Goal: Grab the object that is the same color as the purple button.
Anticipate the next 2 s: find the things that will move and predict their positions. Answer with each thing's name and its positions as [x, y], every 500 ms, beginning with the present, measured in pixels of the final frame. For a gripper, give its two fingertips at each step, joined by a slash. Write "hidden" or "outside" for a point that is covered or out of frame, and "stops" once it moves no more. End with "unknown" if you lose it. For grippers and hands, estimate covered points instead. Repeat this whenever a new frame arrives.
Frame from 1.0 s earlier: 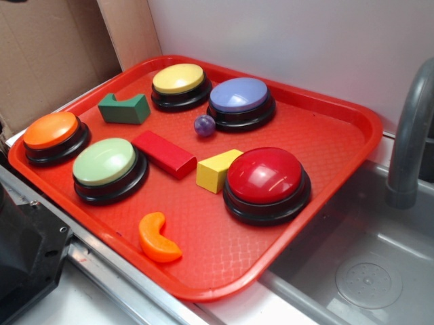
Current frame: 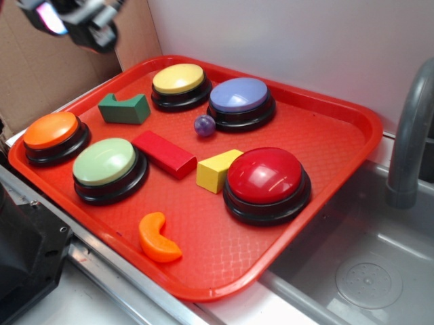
small purple ball: [205, 125] [205, 125] [205, 125] [205, 126] [184, 100]
robot's right gripper: [75, 39]/[113, 49] [147, 90]/[186, 102] [186, 115]/[224, 128] [198, 124]/[228, 136] [180, 106]/[207, 113]

